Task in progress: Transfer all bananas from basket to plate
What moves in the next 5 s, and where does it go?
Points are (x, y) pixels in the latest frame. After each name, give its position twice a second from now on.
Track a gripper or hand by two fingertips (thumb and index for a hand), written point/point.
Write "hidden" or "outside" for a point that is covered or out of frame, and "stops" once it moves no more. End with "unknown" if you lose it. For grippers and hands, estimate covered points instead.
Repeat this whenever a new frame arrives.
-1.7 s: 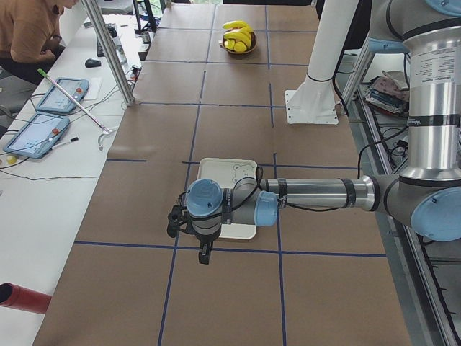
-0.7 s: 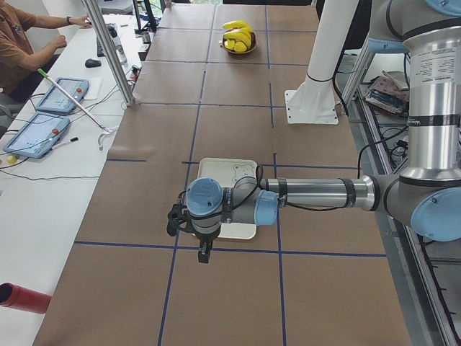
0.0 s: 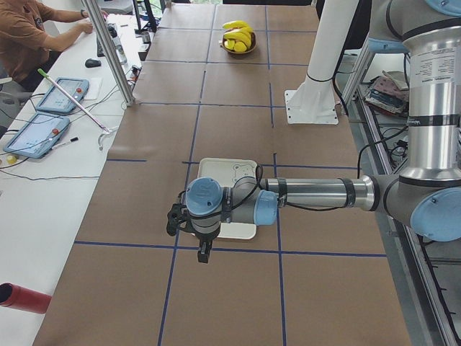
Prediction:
hand on the left: (101, 17)/(107, 15) (103, 15)/(109, 13) (105, 14)/(111, 11) (109, 14)/(115, 10) (114, 14)/(120, 10) stops
robot's right gripper: (231, 1)/outside (230, 0)/outside outside (231, 3)/outside (236, 10)/(237, 4) (240, 19)/(241, 13) (243, 25)/(243, 19) (244, 27)/(244, 20) (244, 28)/(245, 21) (245, 29)/(246, 23) (243, 24)/(244, 22)

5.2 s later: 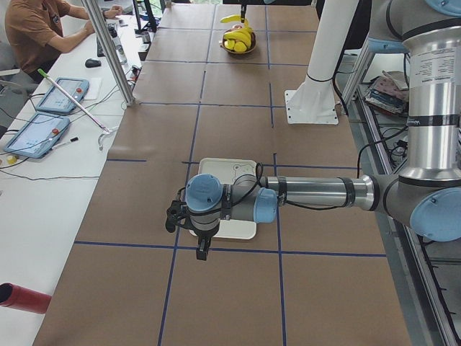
yellow banana: (236, 20) (228, 17) (221, 15) (214, 12) (217, 37) (221, 56) (225, 61) (230, 66) stops
robot's left gripper: (205, 253)/(210, 227) (204, 253)/(210, 226) (205, 253)/(210, 227) (201, 250)/(207, 223) (188, 223)/(193, 198) (186, 169)/(188, 147) (195, 117)/(195, 97) (210, 87)/(207, 67) (220, 73)/(217, 54) (225, 71)/(222, 53) (225, 67)/(224, 57)
robot's right gripper: (244, 20)/(245, 18) (246, 5)/(247, 2) outside (224, 16)/(223, 14) (224, 45)/(224, 44) (234, 64)/(234, 63) (238, 68)/(239, 67) stops

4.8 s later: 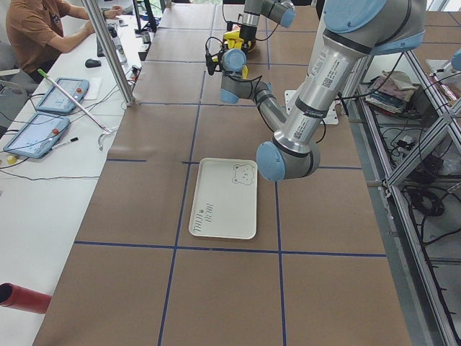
yellow banana: (232, 68) (232, 68) (232, 68) (226, 77) (221, 103) (219, 141) (217, 178) (222, 204) (225, 214) (226, 217) (226, 219)
robot's left gripper: (225, 69)/(223, 55) (225, 66)/(224, 58) (225, 68)/(223, 61) (221, 76)/(219, 69) (211, 108)/(209, 101) (208, 156)/(207, 149) (212, 194)/(210, 186) (215, 208)/(213, 201) (220, 217)/(218, 210) (216, 218)/(212, 200) (210, 199)/(206, 179)
robot's right gripper: (241, 69)/(241, 67) (241, 69)/(241, 68) (243, 68)/(243, 65) (246, 60)/(246, 58) (242, 52)/(242, 50) (238, 51)/(239, 48) (238, 51)/(239, 49) (238, 51)/(239, 49) (238, 52)/(239, 49) (237, 47)/(239, 44) (234, 34)/(235, 29)

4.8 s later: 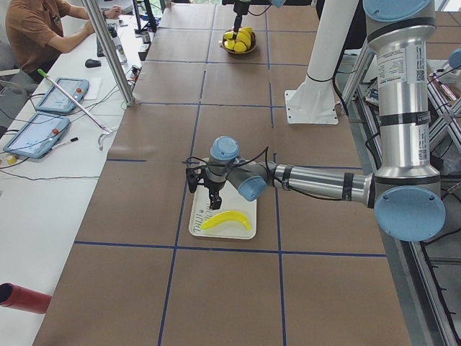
robot's left gripper: (212, 207)/(207, 188) (208, 187)/(204, 167) (208, 182)/(203, 163) (206, 180)/(202, 161) (205, 177)/(201, 158) stops
robot's right gripper: (234, 40)/(236, 35) (237, 27)/(237, 20) (237, 30)/(239, 22) (242, 43)/(246, 33) stops

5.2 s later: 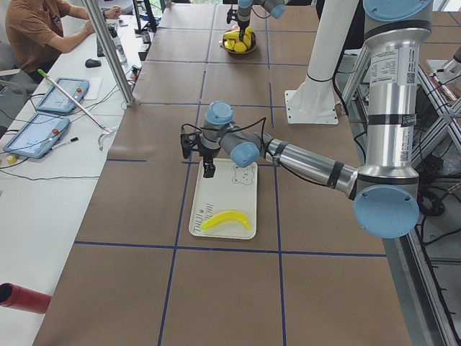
yellow banana: (238, 37) (238, 37) (239, 31) (236, 31) (233, 36) (232, 45) (236, 56) (240, 62) (243, 65) stops
robot's left gripper: (205, 176)/(202, 157) (205, 177)/(202, 157) (205, 178)/(202, 158) (203, 174)/(200, 155) (202, 149)/(202, 130) (208, 110)/(206, 91) (222, 83)/(218, 64) (230, 72)/(226, 53) (235, 72)/(230, 53) (238, 73)/(234, 55) (237, 67)/(236, 60)
robot's right gripper: (242, 41)/(244, 34) (242, 41)/(244, 36) (243, 34)/(244, 29) (239, 31)/(240, 26) (236, 35)/(236, 31) (237, 47)/(237, 45) (241, 59)/(240, 57) (245, 64)/(243, 63) (247, 64)/(246, 63) stops

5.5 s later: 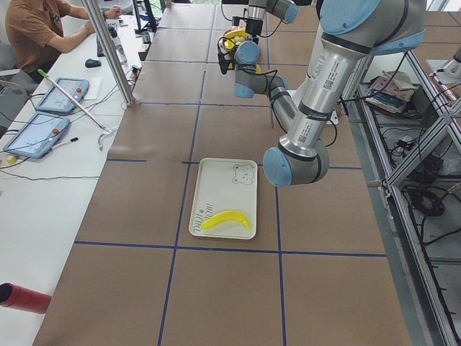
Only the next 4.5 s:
yellow banana: (245, 68) (234, 83) (226, 102) (224, 130) (223, 159) (222, 179) (221, 190) (221, 200) stops
robot's left gripper: (237, 68)/(236, 61) (231, 75)/(229, 69) (223, 103)/(222, 97) (222, 135)/(220, 130) (217, 165)/(216, 160) (216, 188)/(214, 183) (215, 199)/(213, 195) (217, 202)/(211, 190) (215, 183)/(209, 168) (214, 165)/(210, 149)
robot's right gripper: (250, 63)/(247, 61) (252, 59)/(248, 57) (251, 54)/(248, 51) (246, 55)/(245, 51) (245, 55)/(244, 50) (245, 55)/(244, 51) (245, 55)/(244, 51) (245, 55)/(243, 50) (243, 51)/(243, 46) (244, 41)/(245, 35)

